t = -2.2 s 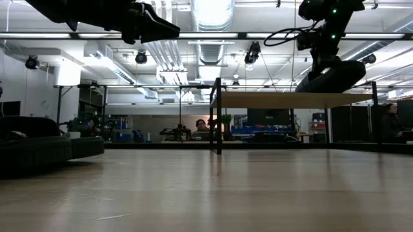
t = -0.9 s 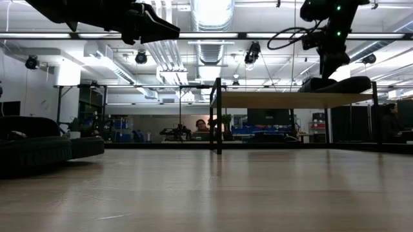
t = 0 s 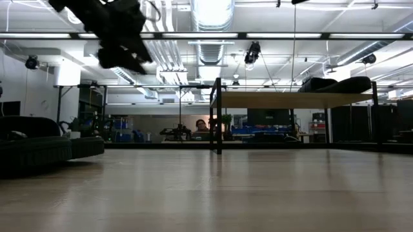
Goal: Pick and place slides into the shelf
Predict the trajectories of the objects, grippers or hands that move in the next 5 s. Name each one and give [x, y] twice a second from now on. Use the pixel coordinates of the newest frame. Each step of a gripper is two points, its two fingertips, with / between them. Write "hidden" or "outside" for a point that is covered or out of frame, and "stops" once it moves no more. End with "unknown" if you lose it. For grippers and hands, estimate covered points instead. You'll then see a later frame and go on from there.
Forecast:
robot's left gripper: [142, 72]/[148, 61] [112, 62]/[122, 52] [98, 64]/[108, 57] [51, 59]/[57, 50] [27, 64]/[41, 58] outside outside [16, 87]/[32, 99] [15, 103]/[31, 116] [1, 111]/[17, 126] outside/[12, 133]
robot's right gripper: outside/[292, 3] [286, 11]/[287, 15] [286, 12]/[287, 16] [286, 13]/[289, 19] stops

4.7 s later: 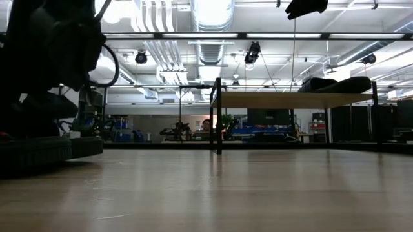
black slide sandal: [43, 139] [41, 130] [44, 104] [99, 50] [135, 27] [172, 1] [189, 2] [195, 2] [198, 2] [199, 1] hidden
robot's left gripper: outside/[16, 133] [2, 123]/[7, 129] [18, 100]/[18, 100] [91, 61]/[91, 61] [152, 24]/[152, 24] outside outside outside outside outside outside
robot's right gripper: [287, 13]/[288, 18] [287, 13]/[288, 18] [285, 10]/[286, 15] outside outside outside outside outside outside outside outside

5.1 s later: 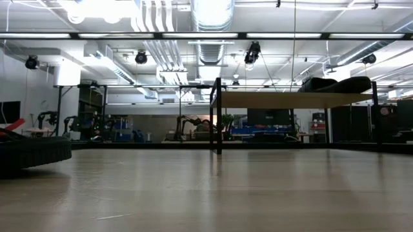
black slide sandal: hidden hidden hidden hidden hidden [245, 0] [245, 0] [238, 5] [230, 11] [233, 11] [235, 9]
robot's left gripper: outside outside outside outside outside outside outside outside [209, 5]/[209, 7] [215, 3]/[216, 6] outside
robot's right gripper: outside outside outside outside outside outside outside outside outside outside [245, 2]/outside

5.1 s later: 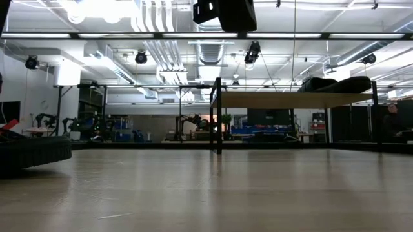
black slide sandal: [236, 8] [237, 10] [240, 11] [251, 12] [267, 11] [278, 25] [286, 43] [293, 58] [292, 64] [291, 70] [292, 80]
robot's left gripper: outside outside outside outside outside outside outside outside outside [186, 1]/[188, 3] [186, 1]/[188, 2]
robot's right gripper: [245, 4]/outside [246, 4]/[246, 4] [247, 4]/[247, 4] [253, 5]/[253, 5] outside [278, 26]/[278, 26] [281, 43]/[281, 43] [285, 54]/[285, 54] [283, 66]/[283, 66] stops

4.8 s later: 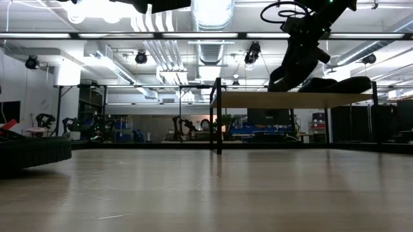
black slide sandal: [292, 75] [292, 86] [292, 86] [292, 86] [292, 86] [292, 86] [292, 86] [292, 84] [295, 81] [298, 80] [301, 84]
robot's left gripper: [186, 1]/[188, 2] [186, 1]/[188, 2] [186, 1]/[188, 2] [186, 7]/[188, 8] [186, 13]/[188, 14] [185, 22]/[186, 24] [184, 28]/[185, 30] stops
robot's right gripper: [284, 66]/[283, 65] [284, 67]/[282, 65] [284, 65]/[282, 62] [291, 37]/[289, 35] [282, 64]/[276, 60] [278, 78]/[272, 73] [279, 86]/[274, 81] [278, 83]/[277, 83] [283, 81]/[282, 81] [286, 81]/[286, 80] [292, 83]/[290, 80]

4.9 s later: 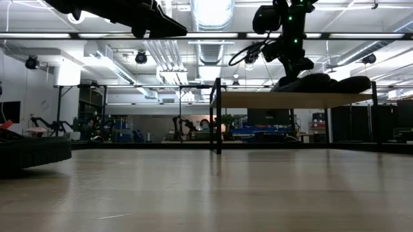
robot's left gripper: [183, 29]/[184, 32] [183, 29]/[184, 32] [182, 27]/[183, 29] [180, 24]/[182, 25] [171, 33]/[172, 31] [135, 59]/[138, 44] [74, 65]/[88, 54] [20, 64]/[35, 65] outside outside outside
robot's right gripper: [290, 82]/[289, 81] [296, 84]/[292, 79] [294, 75]/[292, 71] outside outside outside outside outside outside stops

